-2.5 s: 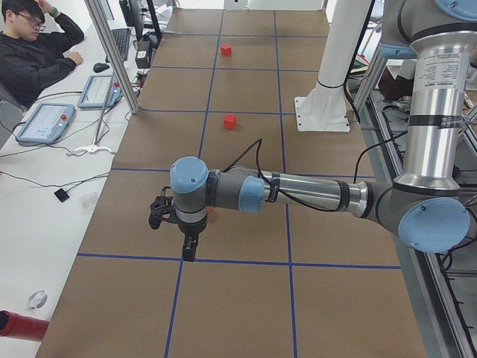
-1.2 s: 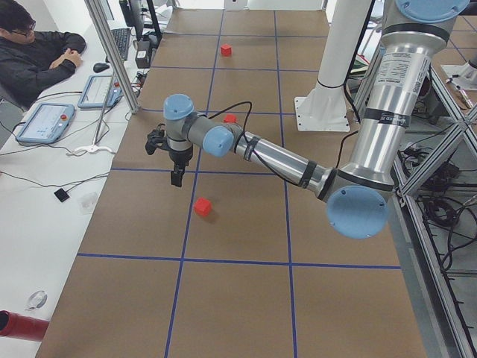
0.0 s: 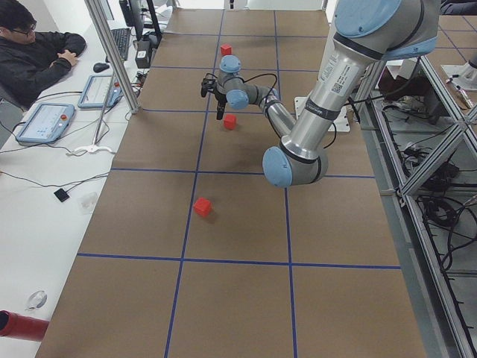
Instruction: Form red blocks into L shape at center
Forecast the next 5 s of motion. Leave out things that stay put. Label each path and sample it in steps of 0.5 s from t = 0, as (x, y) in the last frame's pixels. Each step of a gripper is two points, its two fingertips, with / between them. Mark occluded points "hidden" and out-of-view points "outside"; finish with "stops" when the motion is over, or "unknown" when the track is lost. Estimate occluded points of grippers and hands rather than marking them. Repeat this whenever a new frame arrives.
red cube: (230, 122) (230, 122) (230, 122) (230, 122) (223, 116) (217, 111) (211, 105) (212, 106) (214, 108) stops
robot's left gripper: (218, 119)/(221, 105) (222, 122)/(226, 109) (227, 126)/(231, 113) (230, 129)/(234, 117) (229, 123)/(231, 116) (218, 112)/(219, 105) (213, 110)/(214, 104) (214, 111)/(215, 105) (217, 113)/(218, 107) (217, 113)/(218, 106) (212, 109)/(214, 98)

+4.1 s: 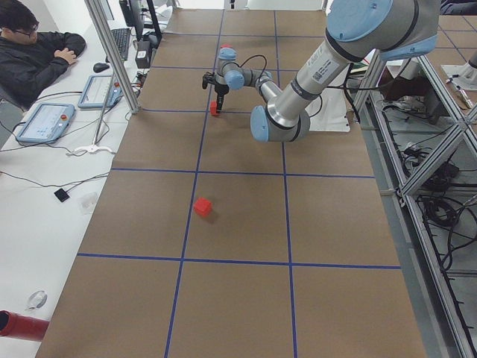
red cube: (226, 50) (226, 50) (226, 50) (226, 50) (226, 50) (226, 50) (226, 50) (226, 50) (225, 47) (226, 47) (235, 75)
robot's left gripper: (218, 113)/(219, 108) (217, 112)/(218, 104) (209, 105)/(211, 94) (193, 102)/(196, 90) (186, 128)/(193, 114) (187, 134)/(194, 119) (187, 135)/(194, 121) (187, 135)/(194, 121) (187, 135)/(194, 120) (185, 154)/(194, 139) (187, 172)/(197, 156)
robot's right gripper: (234, 9)/(232, 4) (233, 8)/(232, 3) (233, 8)/(231, 2) (232, 23)/(227, 17) (229, 41)/(221, 35) (226, 47)/(219, 42) (228, 49)/(221, 44) (231, 52)/(224, 47) (229, 50)/(226, 47) (230, 46)/(227, 43) (241, 76)/(239, 72)

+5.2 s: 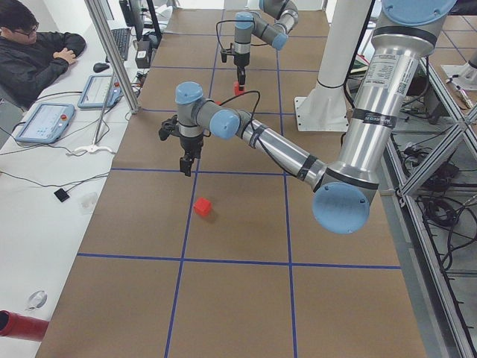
red cube: (239, 89) (235, 95) (230, 102) (226, 107) stops
robot's left gripper: (188, 175)/(197, 159) (188, 175)/(197, 159) (186, 173)/(196, 157) (186, 174)/(195, 158) (186, 174)/(195, 158) (185, 174)/(195, 158) (185, 175)/(195, 159) (185, 175)/(194, 159) (186, 179)/(193, 162) (189, 199)/(197, 181) (196, 203)/(206, 187)
robot's right gripper: (241, 91)/(240, 86) (234, 105)/(234, 99) (231, 108)/(231, 102) (228, 109)/(229, 103) (228, 110)/(228, 104) (227, 110)/(227, 104) (225, 109)/(226, 103) (223, 109)/(224, 99) (216, 101)/(218, 92) (210, 80)/(213, 73) (210, 70)/(213, 63)

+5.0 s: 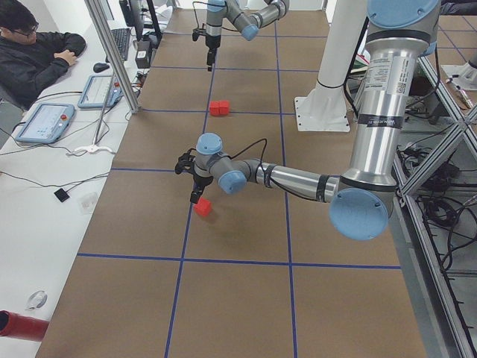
red cube: (202, 207) (202, 207) (202, 207) (202, 208) (195, 195) (186, 176) (190, 159) (199, 144) (203, 133) (206, 123) (209, 113)
robot's left gripper: (196, 203)/(205, 187) (199, 212)/(210, 196) (198, 213)/(209, 198) (196, 215)/(207, 201) (196, 208)/(202, 199) (184, 185)/(186, 174) (189, 160)/(184, 152) (211, 138)/(204, 133) (219, 120)/(210, 117) (215, 115)/(206, 113) (215, 116)/(206, 115)
robot's right gripper: (210, 71)/(213, 63) (210, 70)/(213, 62) (210, 70)/(213, 62) (210, 70)/(213, 62) (210, 70)/(213, 62) (214, 63)/(215, 55) (221, 57)/(220, 50) (227, 49)/(224, 42) (229, 44)/(225, 37) stops

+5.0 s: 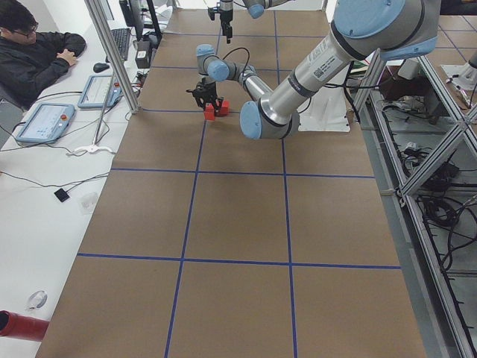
robot's left gripper: (215, 116)/(206, 115) (215, 116)/(206, 114) (216, 116)/(207, 115) (218, 116)/(209, 114) (218, 116)/(209, 114) (220, 115)/(205, 112) (221, 112)/(206, 109) (219, 126)/(206, 120) (206, 153)/(201, 141) (184, 185)/(187, 168) (167, 225)/(176, 203)
robot's right gripper: (229, 43)/(225, 36) (229, 43)/(225, 35) (228, 42)/(225, 35) (228, 42)/(225, 35) (228, 42)/(224, 34) (228, 41)/(224, 34) (227, 40)/(224, 33) (225, 38)/(222, 31) (223, 38)/(220, 30) (219, 27)/(218, 19) (224, 16)/(224, 10)

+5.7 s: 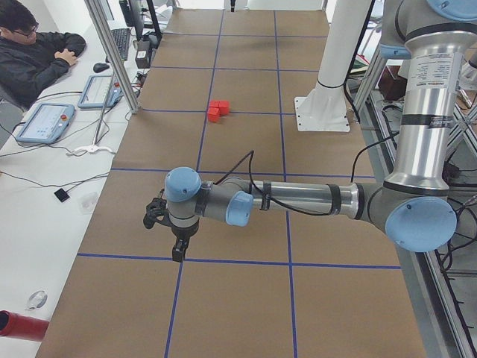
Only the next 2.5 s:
robot's left gripper: (185, 260)/(194, 234) (197, 260)/(205, 234) (198, 261)/(206, 235) stops

